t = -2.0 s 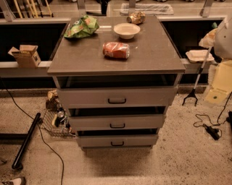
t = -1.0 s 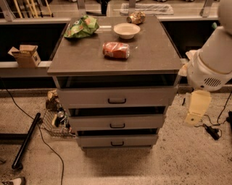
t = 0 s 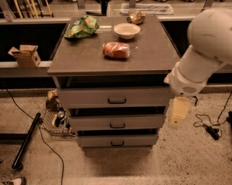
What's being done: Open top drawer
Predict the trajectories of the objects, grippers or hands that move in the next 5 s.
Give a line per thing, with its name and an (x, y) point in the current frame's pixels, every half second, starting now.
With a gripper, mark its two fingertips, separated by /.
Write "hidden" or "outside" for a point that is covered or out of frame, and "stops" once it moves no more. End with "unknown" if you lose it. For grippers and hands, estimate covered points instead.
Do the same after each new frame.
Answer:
robot gripper with yellow fingers: (174, 126)/(165, 81) (160, 125)/(154, 83) (154, 124)/(148, 85) (153, 122)/(146, 84) (151, 120)/(143, 83) (149, 117)/(141, 83) (147, 115)/(141, 82) (145, 115)/(140, 85) (143, 115)/(140, 86) (141, 111)/(140, 89) (141, 105)/(140, 95)

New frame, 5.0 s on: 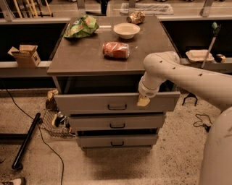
gray drawer with black handle: (117, 96) (117, 99) (117, 100) (117, 99) (117, 98) (117, 98) (117, 98) (117, 98) (117, 101) (118, 105) (118, 108)
robot gripper with yellow fingers: (141, 105)/(140, 95) (141, 109)/(139, 97) (141, 110)/(139, 98) (140, 108)/(138, 95) (140, 114)/(137, 89) (142, 119)/(138, 87) (143, 122)/(139, 89) (143, 125)/(139, 92) (143, 125)/(140, 97) (143, 125)/(141, 103) (143, 124)/(141, 109)

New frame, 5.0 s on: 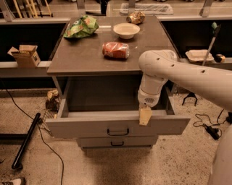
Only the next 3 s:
gray drawer with black handle: (118, 108) (118, 111) (119, 113) stops
robot gripper with yellow fingers: (143, 124)/(141, 109) (144, 130)/(143, 117) (145, 136)/(144, 125) (146, 137)/(144, 125) (146, 137)/(144, 125) (150, 138)/(148, 110) (154, 134)/(152, 93)

